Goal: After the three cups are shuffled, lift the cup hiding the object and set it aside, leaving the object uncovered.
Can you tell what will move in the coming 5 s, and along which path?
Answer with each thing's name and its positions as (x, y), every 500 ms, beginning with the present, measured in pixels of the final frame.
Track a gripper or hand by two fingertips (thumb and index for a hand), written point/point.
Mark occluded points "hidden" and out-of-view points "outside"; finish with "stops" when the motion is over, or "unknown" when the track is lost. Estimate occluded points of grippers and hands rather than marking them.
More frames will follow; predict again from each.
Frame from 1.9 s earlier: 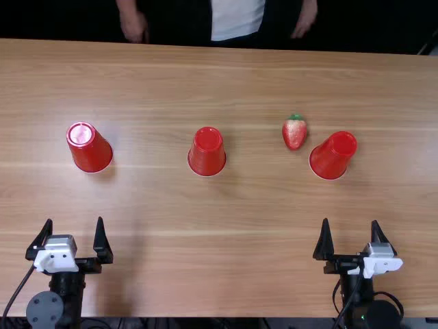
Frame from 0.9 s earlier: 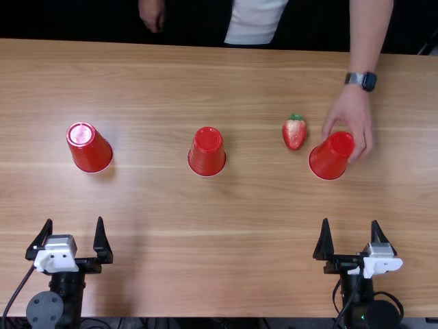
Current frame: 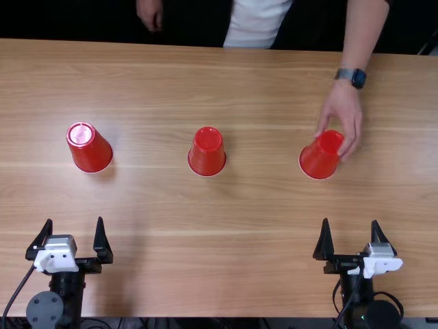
red plastic cup: (322, 155) (322, 156) (322, 156) (322, 156) (322, 156) (322, 156) (257, 152) (158, 147) (86, 143) stops
red plastic cup: (207, 151) (207, 151) (205, 148) (107, 142) (87, 142) (86, 144) (147, 146) (238, 150) (305, 153) stops
red plastic cup: (90, 147) (89, 148) (85, 154) (184, 157) (203, 155) stops
hand on the left: (159, 27)/(153, 31) (111, 59)/(105, 73) (92, 103)/(83, 135) (186, 122)/(184, 141) (158, 113)/(154, 134) (100, 97)/(91, 124) (145, 101)/(138, 127) (242, 117)/(239, 137) (310, 114)/(312, 129) (264, 30)/(275, 38) (150, 22)/(149, 31)
hand on the right: (318, 135)/(339, 154) (303, 118)/(319, 132) (206, 113)/(204, 135) (120, 126)/(101, 133) (179, 118)/(172, 130) (275, 106)/(288, 127) (250, 111)/(259, 128) (165, 125)/(158, 132) (106, 129)/(88, 127) (168, 75)/(149, 74) (313, 24)/(319, 30)

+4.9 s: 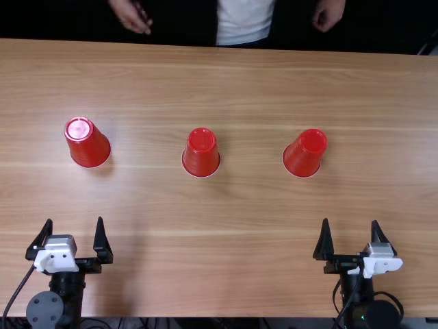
hand on the left: (150, 23)/(149, 32) (149, 19)/(147, 26) (147, 17)/(144, 21) (146, 23)/(142, 27) (149, 24)/(146, 29) (150, 24)/(147, 29) (152, 26)/(148, 31) stops
hand on the right: (315, 23)/(320, 29) (303, 31)/(308, 36) (292, 38)/(297, 41) (292, 39)/(297, 43) (295, 41)/(299, 45) stops
robot's left gripper: (54, 219)/(101, 217) (54, 219)/(101, 217) (47, 218)/(97, 217) (21, 202)/(80, 199) (20, 189)/(78, 185) (29, 178)/(83, 174) (38, 151)/(88, 148) (48, 140)/(94, 137) (54, 124)/(98, 122) (63, 135)/(104, 134) (71, 135)/(96, 134)
robot's right gripper: (326, 218)/(373, 219) (327, 218)/(374, 219) (345, 211)/(399, 213) (354, 196)/(412, 197) (347, 189)/(401, 189) (334, 191)/(384, 191) (334, 186)/(384, 185) (334, 185)/(384, 184) (333, 187)/(382, 187) stops

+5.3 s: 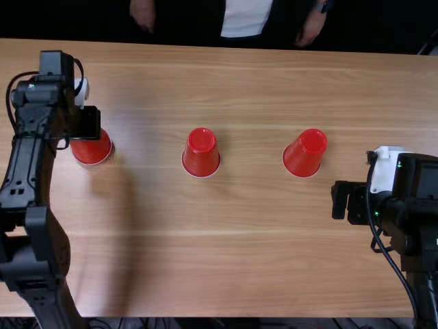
red plastic cup: (88, 140) (54, 150) (33, 169) (32, 202) (33, 209) (33, 208) hidden (33, 208) stops
hand on the right: (296, 43)/(300, 47) (297, 43)/(301, 47) (297, 43)/(301, 47) (296, 44)/(301, 48) (297, 44)/(301, 48) (297, 44)/(302, 48) (299, 44)/(303, 48) (301, 43)/(305, 47) (302, 42)/(306, 46) (303, 42)/(307, 46) (305, 44)/(310, 48)
robot's left gripper: (68, 130)/(94, 129) (20, 126)/(50, 119) (6, 181)/(34, 171) (8, 205)/(41, 193) outside/(35, 183) (26, 183)/(78, 172) (34, 191)/(89, 186) (35, 219)/(89, 213) (45, 245)/(94, 239) (43, 226)/(93, 221) (51, 216)/(100, 214)
robot's right gripper: (332, 188)/(381, 187) (332, 189)/(380, 189) (332, 189)/(381, 189) (332, 186)/(382, 185) (332, 188)/(381, 187) (322, 190)/(371, 186) (326, 196)/(376, 192) (331, 226)/(383, 223) (330, 266)/(380, 265) (343, 236)/(396, 237) (333, 216)/(382, 217)

